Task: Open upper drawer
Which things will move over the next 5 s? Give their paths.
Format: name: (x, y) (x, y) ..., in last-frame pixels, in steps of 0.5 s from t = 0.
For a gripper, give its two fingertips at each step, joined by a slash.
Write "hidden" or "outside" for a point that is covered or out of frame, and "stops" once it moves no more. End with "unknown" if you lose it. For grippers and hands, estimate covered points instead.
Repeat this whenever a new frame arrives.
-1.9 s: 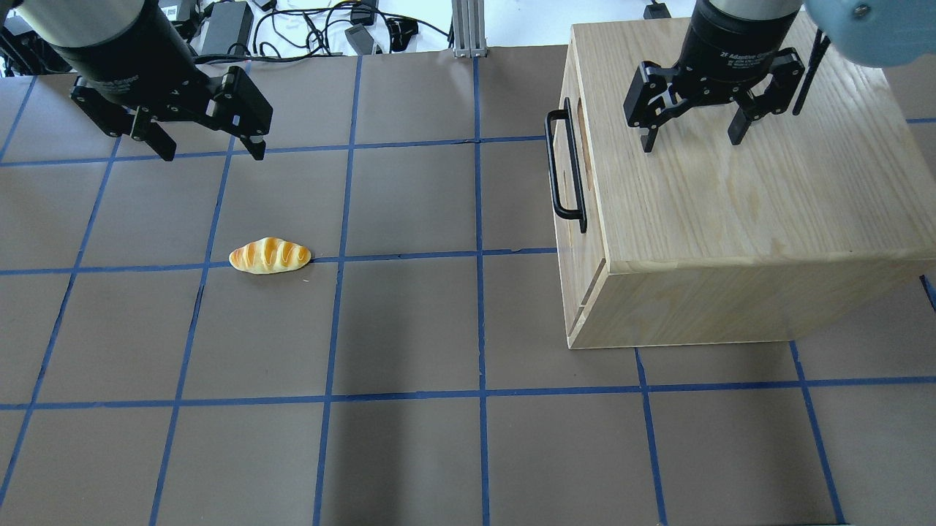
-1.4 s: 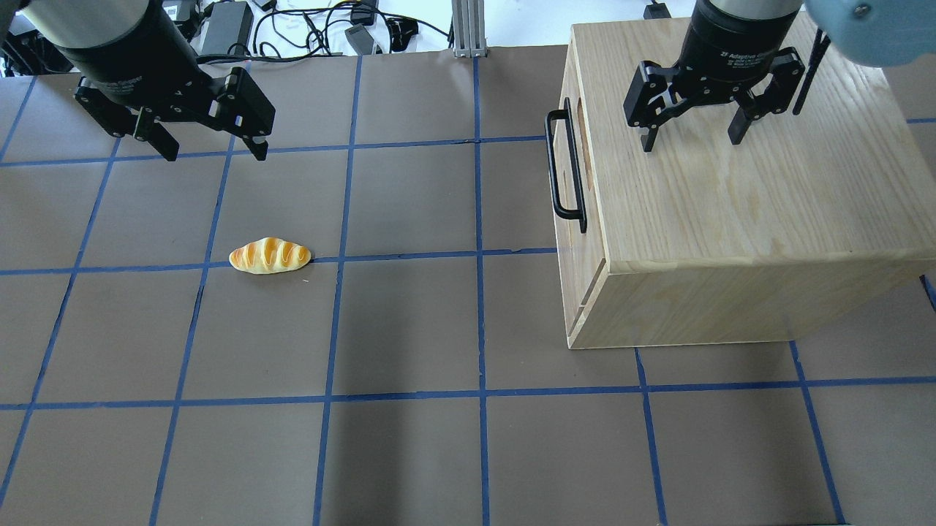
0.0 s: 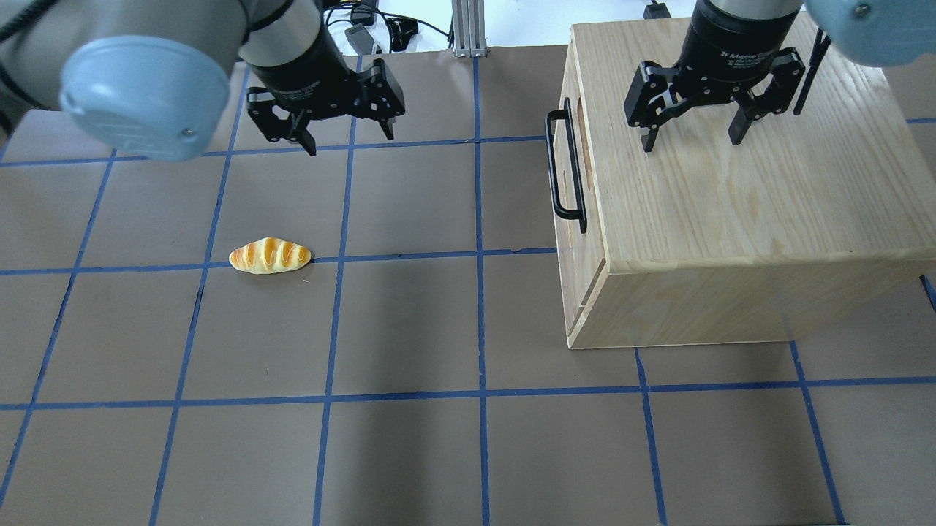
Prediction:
robot's left gripper: (318, 149)/(389, 134) (404, 162)/(468, 139) (471, 169)/(525, 128) (504, 183)/(556, 138) (511, 187)/(564, 143) (507, 191)/(563, 153) (506, 195)/(563, 159) (505, 196)/(562, 161) (505, 197)/(562, 165) (500, 193)/(561, 168) (498, 191)/(559, 171)

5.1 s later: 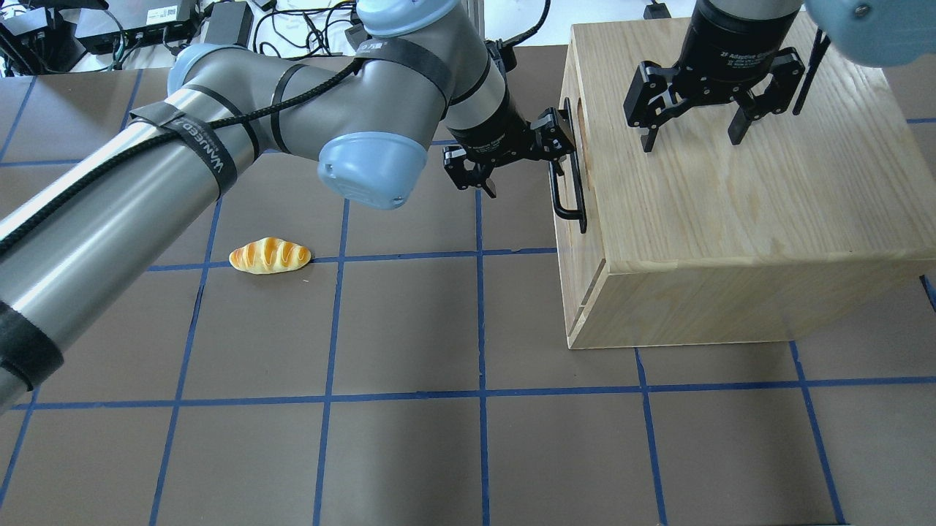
wooden upper drawer with black handle: (705, 172) (696, 172) (682, 173) (667, 173) (654, 174) (645, 174) (635, 174) (625, 175) stops
robot's left gripper: (497, 192)/(559, 172) (490, 191)/(551, 175) (476, 181)/(537, 169) (466, 178)/(525, 169) (448, 175)/(507, 167) (437, 173)/(496, 166) (430, 177)/(488, 171) (423, 180)/(481, 176) (410, 175)/(468, 171) (401, 171)/(458, 170) (347, 150)/(409, 148)

